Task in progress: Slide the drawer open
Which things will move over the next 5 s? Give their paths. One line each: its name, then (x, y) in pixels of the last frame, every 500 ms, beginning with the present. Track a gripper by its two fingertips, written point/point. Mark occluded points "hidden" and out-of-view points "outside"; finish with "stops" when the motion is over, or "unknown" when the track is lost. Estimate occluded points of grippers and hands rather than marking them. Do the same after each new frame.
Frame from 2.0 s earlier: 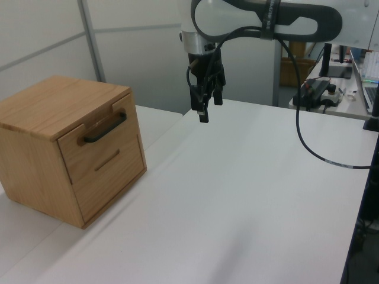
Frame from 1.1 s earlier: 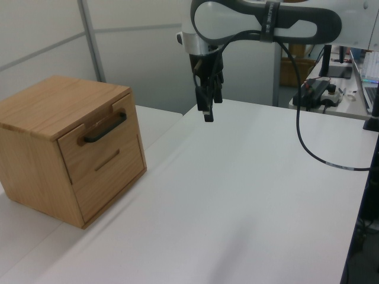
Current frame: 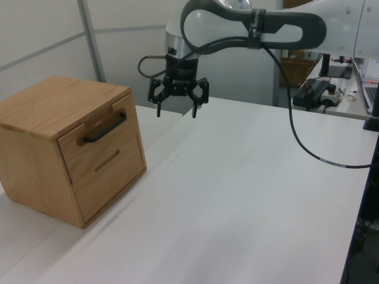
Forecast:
wooden drawer with black handle: (79, 132) (79, 132) (79, 132) (79, 132) (79, 132) (79, 132) (80, 132) (82, 133) (88, 134) (100, 138) (114, 142)
gripper: (193, 117)/(160, 116) (173, 118)/(143, 110) (157, 109)/(132, 94) (147, 122)/(123, 105) (139, 129)/(117, 112) (132, 136)/(115, 123) (123, 138)/(111, 128) (118, 133)/(115, 131) (125, 134)/(123, 133) (141, 138)/(139, 137) (160, 145)/(157, 144)

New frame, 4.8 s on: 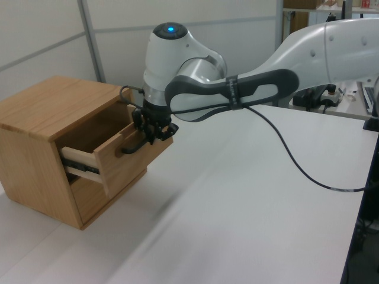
wooden drawer with black handle: (110, 141) (122, 145) (130, 148) (135, 150) stops
gripper: (154, 143)/(151, 142) (169, 148)/(167, 147) (178, 150)/(176, 149) (185, 151)/(182, 150) (193, 136)/(172, 128) (203, 134)/(169, 131) (210, 123)/(184, 135) (218, 122)/(203, 140) (219, 122)/(207, 141) stops

